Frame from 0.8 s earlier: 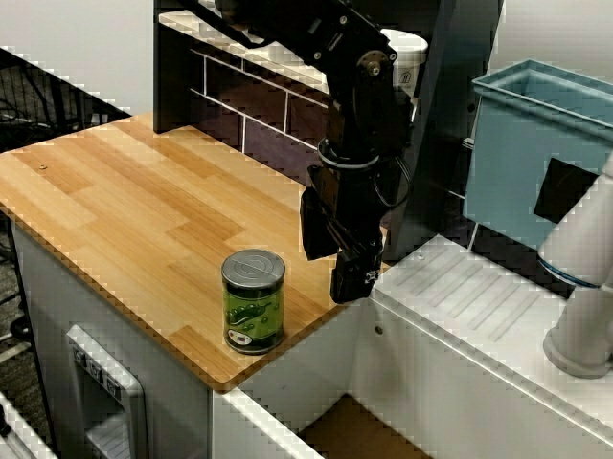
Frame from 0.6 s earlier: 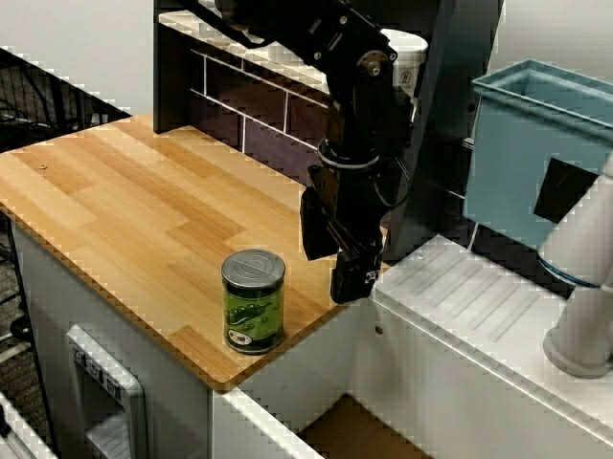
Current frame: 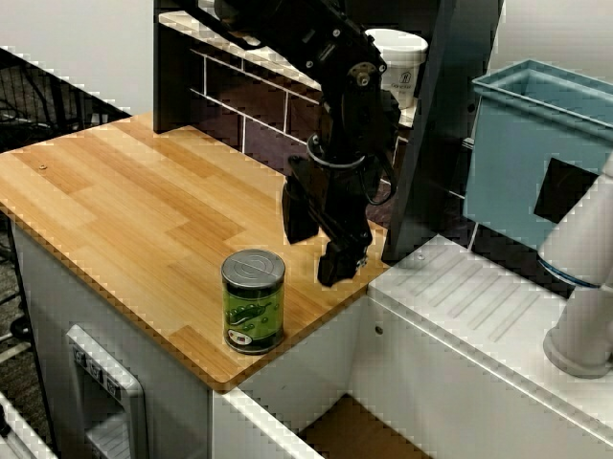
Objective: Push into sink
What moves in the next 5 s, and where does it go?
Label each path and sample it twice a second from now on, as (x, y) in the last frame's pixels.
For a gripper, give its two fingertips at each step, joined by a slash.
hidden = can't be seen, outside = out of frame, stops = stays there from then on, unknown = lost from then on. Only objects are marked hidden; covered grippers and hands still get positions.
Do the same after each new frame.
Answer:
green tin can: (253, 301) (253, 301) (253, 301) (253, 301) (253, 301) (253, 301) (253, 301) (253, 301) (253, 301) (255, 303) (267, 313)
black robot gripper: (299, 239)/(332, 282) (246, 185)/(279, 222) (198, 175)/(221, 211) (160, 181)/(179, 218) (129, 199)/(149, 237) (129, 215)/(152, 256) (150, 229)/(178, 273) (159, 221)/(187, 262) (163, 219)/(193, 259) (177, 226)/(208, 267) (194, 245)/(227, 289)

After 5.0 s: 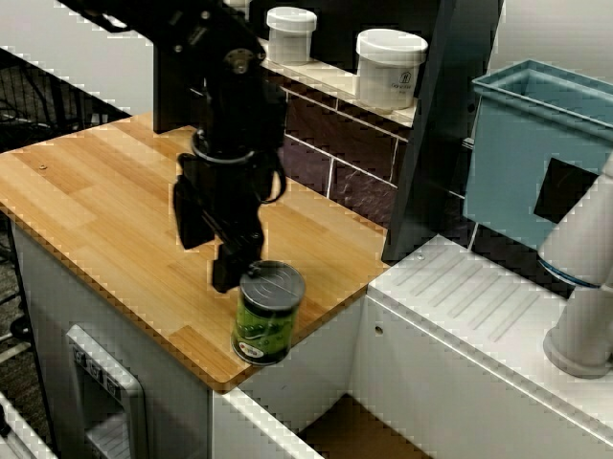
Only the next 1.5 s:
green tin can: (267, 313) (351, 414) (367, 430) (366, 427)
black robot gripper: (194, 245)/(227, 289) (263, 268)/(304, 315) (274, 276)/(313, 325) (267, 274)/(304, 324)

